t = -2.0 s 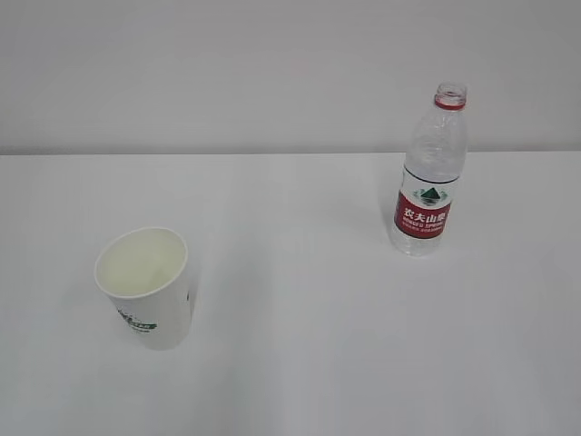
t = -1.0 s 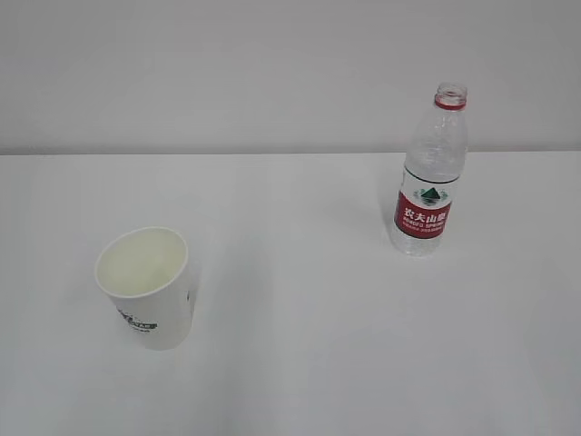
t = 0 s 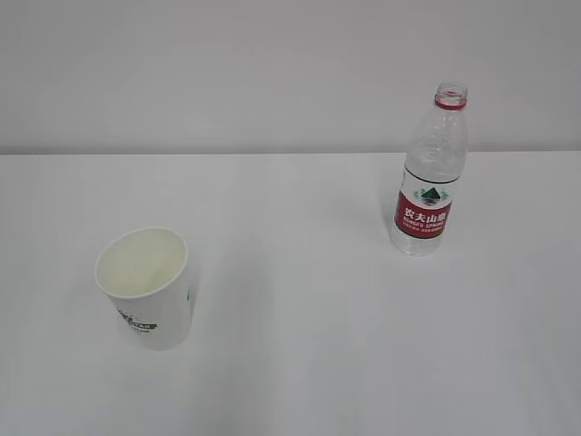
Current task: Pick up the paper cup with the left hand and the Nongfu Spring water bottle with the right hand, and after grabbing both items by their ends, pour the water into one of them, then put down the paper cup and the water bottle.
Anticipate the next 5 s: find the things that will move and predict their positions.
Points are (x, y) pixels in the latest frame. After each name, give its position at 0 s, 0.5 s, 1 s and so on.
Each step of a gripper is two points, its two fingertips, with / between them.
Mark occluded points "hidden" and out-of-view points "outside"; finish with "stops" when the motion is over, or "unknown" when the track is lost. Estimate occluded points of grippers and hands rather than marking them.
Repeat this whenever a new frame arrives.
robot's left gripper: outside outside outside outside outside outside outside outside/(35, 209) outside/(37, 284) (24, 303)/(64, 316) (66, 321)/(98, 344)
robot's right gripper: outside outside outside outside outside (576, 72)/outside (545, 116)/outside (532, 164)/outside (519, 227)/(574, 214) (525, 265)/(579, 250) (522, 278)/(577, 261)

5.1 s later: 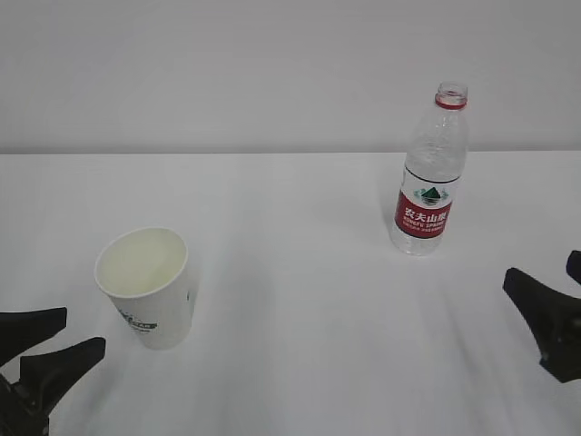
white paper cup: (146, 286) (146, 286) (146, 286) (146, 286) (146, 286) (146, 286) (146, 285) (148, 276) (148, 273) stops
robot's left gripper: (70, 323)/(100, 347) (71, 323)/(101, 348) (71, 323)/(101, 348) (64, 316)/(109, 354) (83, 310)/(126, 347) (115, 317)/(152, 354) (130, 307)/(165, 341) (140, 290)/(175, 323) (147, 281)/(180, 315) (150, 274)/(182, 306) (155, 279)/(180, 305)
robot's right gripper: (513, 289)/(566, 270) (502, 318)/(552, 300) (489, 328)/(536, 305) (486, 331)/(532, 306) (481, 335)/(527, 307) (481, 334)/(527, 307) (482, 334)/(528, 306) (484, 332)/(530, 305) stops

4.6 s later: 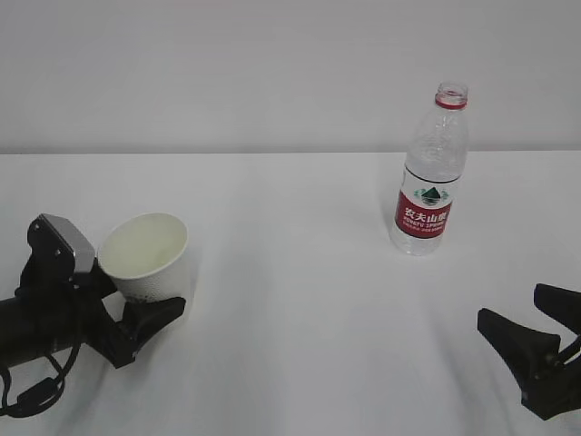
white paper cup: (148, 270) (148, 269) (133, 262) (121, 255) (112, 247) (104, 243) (101, 245) (100, 243) (100, 240) (101, 242) (102, 245)
robot's left gripper: (153, 277)/(181, 306) (155, 278)/(181, 305) (149, 258)/(177, 283) (134, 277)/(162, 304) (128, 258)/(157, 286) (121, 257)/(150, 285) (114, 259)/(144, 287) (117, 255)/(146, 284) (118, 253)/(147, 281) (119, 254)/(148, 283) (121, 257)/(149, 286)
robot's right gripper: (487, 329)/(534, 304) (487, 329)/(534, 304) (488, 329)/(535, 303) (488, 329)/(535, 303) (488, 329)/(535, 303) (486, 321)/(533, 297) (477, 278)/(525, 256) (468, 258)/(517, 232) (448, 264)/(497, 240) (434, 238)/(480, 217) (423, 231)/(467, 211)

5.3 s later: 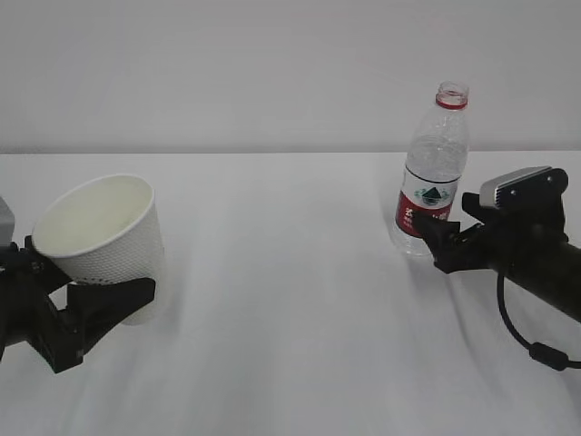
white paper cup: (103, 245) (103, 245) (103, 245) (103, 245) (103, 245) (103, 246) (110, 242) (139, 218) (192, 258) (244, 289) (312, 293)
clear water bottle with red label: (431, 173) (433, 169) (434, 168) (436, 166) (431, 167) (428, 169) (430, 132) (426, 120) (418, 112) (419, 99) (422, 93)
robot's left gripper: (121, 258)/(150, 287) (122, 258)/(150, 287) (122, 258)/(150, 287) (122, 258)/(150, 287) (122, 259)/(150, 287) (122, 259)/(150, 287) (127, 256)/(153, 284) (156, 232)/(178, 265) (213, 271)/(230, 317) (250, 299)/(264, 357) (329, 297)/(344, 366)
robot's right gripper: (418, 225)/(461, 206) (410, 209)/(450, 191) (404, 196)/(443, 179) (400, 197)/(434, 182) (396, 200)/(422, 185) (397, 202)/(423, 185) (397, 172)/(423, 153) (391, 167)/(416, 145) (383, 174)/(404, 146) (382, 163)/(400, 130) (384, 157)/(401, 121)

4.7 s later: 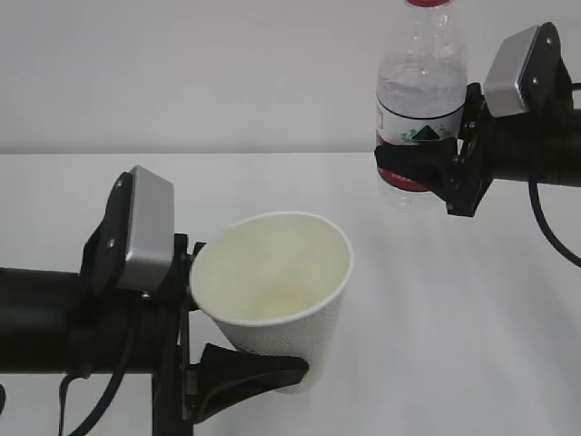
white paper cup: (275, 296) (341, 290) (373, 307) (359, 290) (346, 273) (332, 256) (333, 244) (335, 232) (344, 209) (351, 210) (352, 209)
clear water bottle with red label: (421, 94) (423, 91) (420, 98) (422, 95) (425, 92) (427, 89) (429, 87) stops
robot's left gripper: (285, 302)/(299, 368) (343, 297)/(360, 362) (369, 314)/(387, 383) (367, 309)/(386, 376) (360, 298)/(383, 359) (330, 267)/(355, 316) (337, 238)/(363, 284) (331, 239)/(359, 282) (339, 221)/(368, 262) (344, 224)/(373, 266) (345, 220)/(374, 262)
robot's right gripper: (383, 159)/(401, 124) (385, 158)/(401, 120) (384, 164)/(399, 124) (386, 163)/(398, 117) (389, 144)/(403, 96) (399, 142)/(414, 93) (407, 133)/(422, 84) (412, 124)/(427, 74) (417, 117)/(431, 67) (420, 112)/(433, 62) (420, 108)/(432, 57)

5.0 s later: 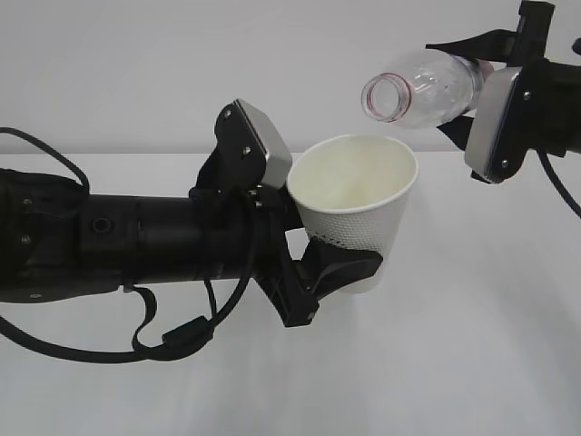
white paper cup: (352, 209) (353, 209) (353, 208) (353, 209) (353, 210) (352, 211) (354, 218) (358, 225) stops
robot's left gripper: (345, 220)/(374, 262) (346, 220)/(375, 262) (347, 220)/(376, 261) (349, 219)/(377, 262) (352, 218)/(381, 260) (346, 222)/(375, 263) (347, 229)/(376, 270) (349, 235)/(376, 279) stops
robot's right gripper: (421, 108)/(432, 57) (423, 102)/(432, 51) (423, 100)/(432, 49) (423, 94)/(431, 43) (423, 92)/(432, 41) (423, 93)/(432, 42) (423, 93)/(431, 42) (426, 90)/(434, 39) stops

